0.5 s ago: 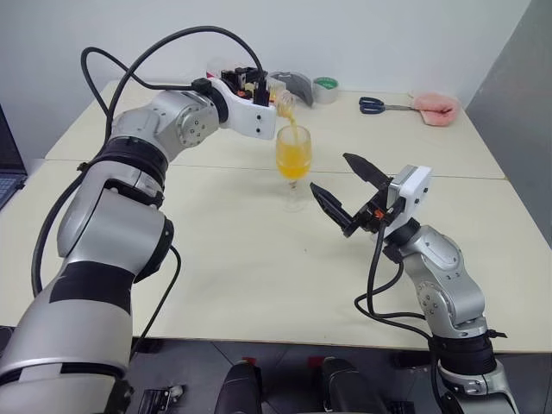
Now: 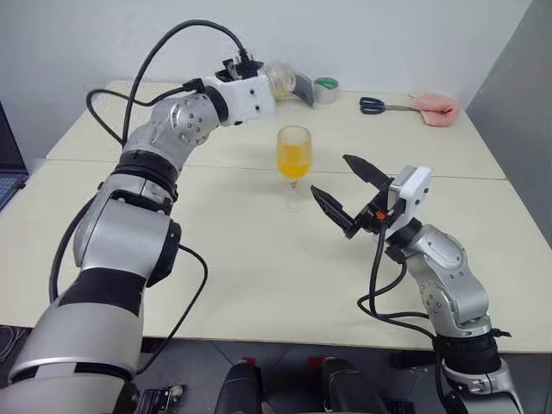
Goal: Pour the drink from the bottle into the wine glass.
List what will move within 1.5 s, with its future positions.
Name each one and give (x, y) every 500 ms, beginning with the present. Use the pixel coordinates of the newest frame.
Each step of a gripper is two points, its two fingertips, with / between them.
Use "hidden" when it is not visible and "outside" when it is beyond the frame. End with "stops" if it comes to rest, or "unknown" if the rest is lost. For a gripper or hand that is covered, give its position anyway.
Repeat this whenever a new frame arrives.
clear bottle of orange drink: (250, 82) (217, 102) (195, 159) (196, 176)
left gripper: (242, 62)/(255, 92) (203, 90)/(235, 98) (179, 150)/(208, 148) (180, 166)/(209, 163)
right gripper: (310, 185)/(342, 155) (313, 215)/(337, 177) (319, 243)/(335, 202) (318, 241)/(335, 202)

